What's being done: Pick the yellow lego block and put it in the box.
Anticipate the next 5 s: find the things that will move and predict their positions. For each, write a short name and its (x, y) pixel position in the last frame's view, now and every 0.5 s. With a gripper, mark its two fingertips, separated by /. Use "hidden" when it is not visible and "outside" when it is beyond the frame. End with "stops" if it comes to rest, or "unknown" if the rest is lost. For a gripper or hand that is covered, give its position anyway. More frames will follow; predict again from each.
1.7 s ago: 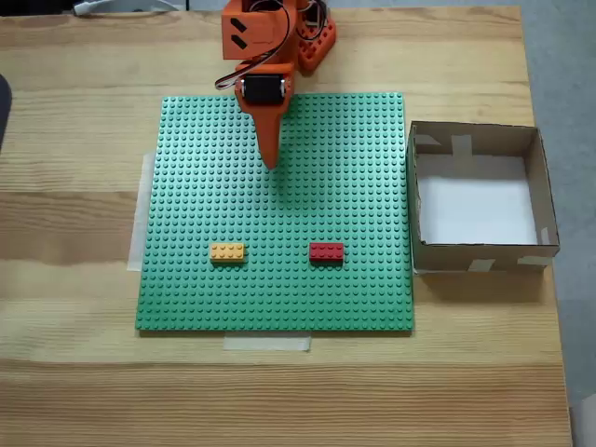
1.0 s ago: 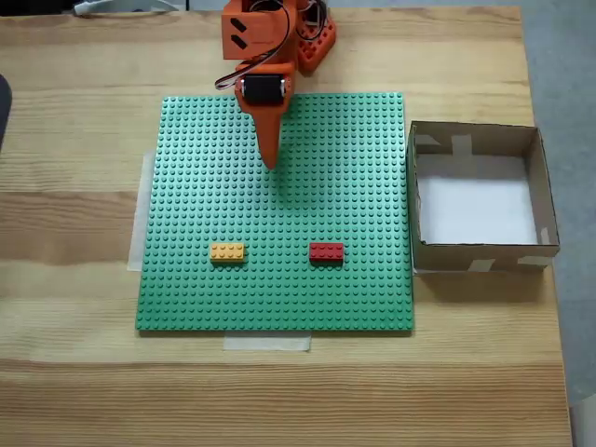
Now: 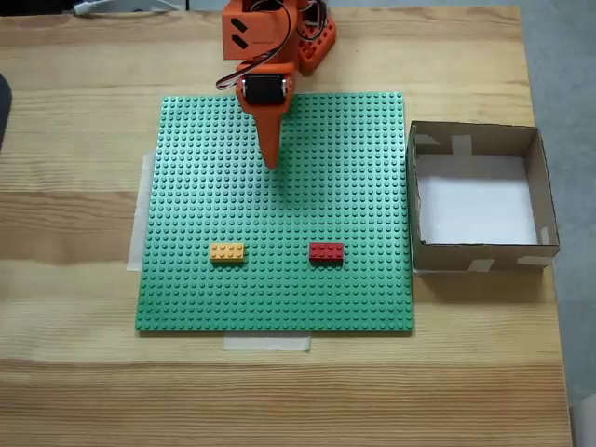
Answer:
orange robot gripper: (271, 168)/(271, 165) (268, 164)/(268, 161) (266, 160)/(266, 158) (264, 153)/(264, 150) (264, 141)/(264, 138) (263, 136)/(263, 133) (264, 136)/(264, 133) (262, 143)/(262, 140) (230, 144)/(231, 141) (219, 151)/(221, 146) (208, 162)/(211, 154)

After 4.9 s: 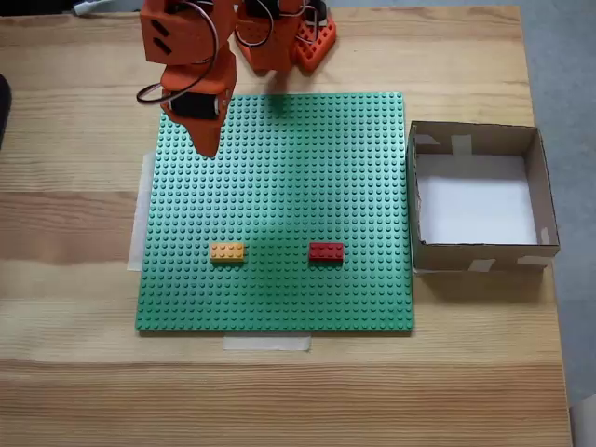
orange robot gripper: (210, 156)/(212, 151) (201, 184)/(205, 168) (197, 209)/(203, 186) (202, 231)/(208, 203) (208, 254)/(213, 220) (215, 268)/(221, 229) (217, 275)/(223, 230) (217, 280)/(223, 231) (221, 276)/(226, 232) (225, 273)/(229, 233) (226, 272)/(229, 235)

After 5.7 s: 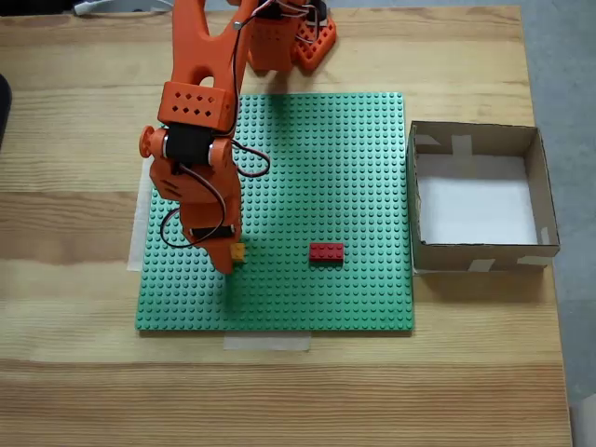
yellow lego block: (227, 252) (227, 242) (227, 232) (224, 229) (234, 227) (276, 221) (335, 202) (397, 176) (456, 143) (474, 150) (477, 167)
orange robot gripper: (226, 273)/(229, 237) (225, 259)/(228, 231) (223, 248)/(227, 227) (221, 246)/(224, 224) (232, 245)/(234, 221) (276, 236)/(275, 215) (340, 214)/(331, 196) (405, 188)/(390, 172) (469, 154)/(447, 142) (488, 160)/(465, 149) (491, 177)/(467, 166)

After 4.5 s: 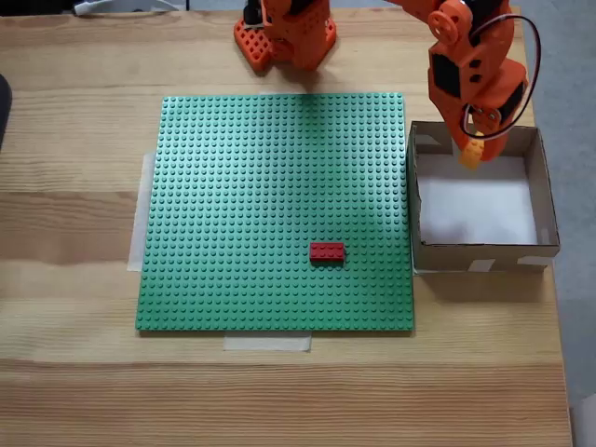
yellow lego block: (474, 150) (477, 167) (476, 178) (479, 185) (486, 199) (490, 211) stops
orange robot gripper: (488, 160)/(465, 149) (491, 177)/(467, 166) (490, 187)/(466, 177) (492, 194)/(469, 186) (496, 202)/(472, 196) (492, 207)/(466, 201) (480, 206)/(452, 197) (469, 205)/(438, 194) (429, 199)/(402, 186) (347, 186)/(334, 172) (264, 173)/(266, 158)

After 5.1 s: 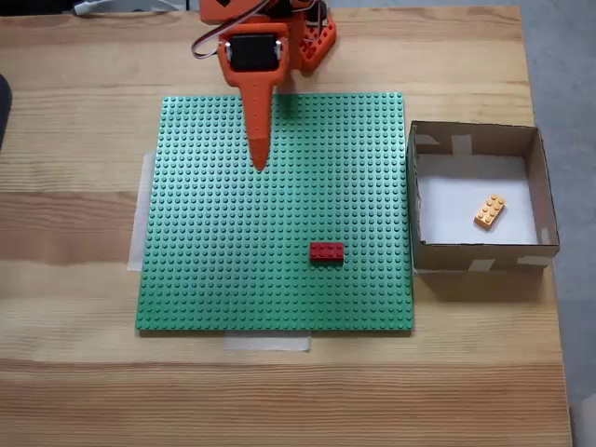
orange robot gripper: (260, 170)/(262, 156) (262, 159)/(264, 148) (265, 155)/(266, 145) (265, 153)/(266, 146) (266, 156)/(267, 150) (267, 161)/(268, 156) (267, 166)/(268, 160) (269, 172)/(269, 166) stops

